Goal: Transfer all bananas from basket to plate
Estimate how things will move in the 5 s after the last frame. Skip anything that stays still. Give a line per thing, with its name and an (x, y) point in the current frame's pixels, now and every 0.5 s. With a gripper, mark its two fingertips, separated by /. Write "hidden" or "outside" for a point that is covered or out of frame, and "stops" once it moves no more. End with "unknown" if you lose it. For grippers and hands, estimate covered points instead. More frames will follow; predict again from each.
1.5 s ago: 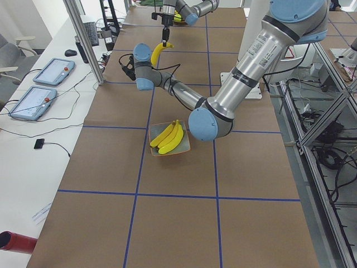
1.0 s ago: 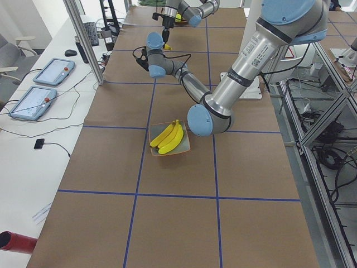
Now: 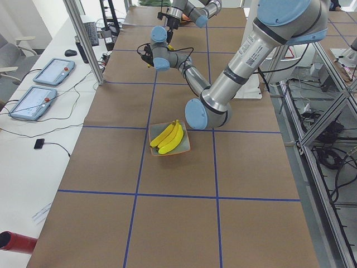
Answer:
yellow banana: (157, 54) (158, 54) (158, 55) (158, 55) (158, 55) (158, 56) (159, 58) (159, 58) (160, 63) (162, 70) (164, 78)
robot's left gripper: (161, 63)/(149, 55) (162, 60)/(151, 53) (162, 58)/(150, 51) (162, 59)/(150, 51) (163, 60)/(152, 52) (162, 59)/(154, 54) (161, 58)/(156, 55) (161, 58)/(156, 55) (161, 62)/(156, 59) (166, 72)/(162, 67) (169, 79)/(166, 73)
robot's right gripper: (165, 49)/(166, 49) (165, 49)/(166, 49) (166, 49)/(166, 49) (166, 49)/(166, 49) (166, 50)/(166, 49) (166, 50)/(166, 49) (166, 50)/(167, 50) (167, 47)/(168, 48) (165, 44)/(167, 44) (159, 36)/(161, 36) (156, 34)/(157, 33)

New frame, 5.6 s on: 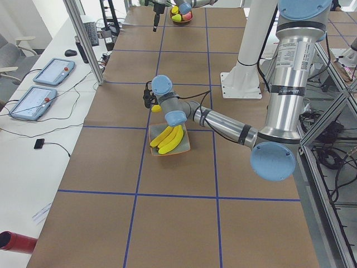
yellow banana: (165, 106) (163, 114) (162, 122) (160, 127) (160, 129) stops
robot's left gripper: (169, 108)/(169, 101) (170, 122)/(170, 115) (166, 128)/(166, 121) (163, 130)/(163, 123) (163, 131)/(163, 125) (163, 131)/(164, 125) (163, 135)/(164, 120) (160, 133)/(161, 117) (146, 140)/(148, 124) (131, 160)/(137, 144) (125, 178)/(133, 161)
robot's right gripper: (154, 32)/(155, 28) (154, 30)/(154, 25) (157, 29)/(157, 23) (158, 28)/(157, 23) (158, 28)/(157, 23) (157, 28)/(157, 22) (157, 28)/(157, 22) (157, 26)/(157, 20) (159, 19)/(159, 13) (167, 8)/(166, 2) (175, 6)/(175, 1)

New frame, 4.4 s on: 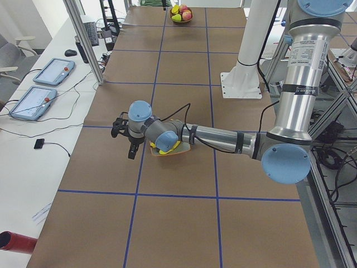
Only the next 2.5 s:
robot's left gripper: (133, 156)/(138, 140) (125, 175)/(133, 158) (129, 183)/(135, 163) (140, 196)/(144, 175) stops
robot's right gripper: (165, 10)/(164, 4) (174, 6)/(174, 0) (176, 5)/(177, 0) stops

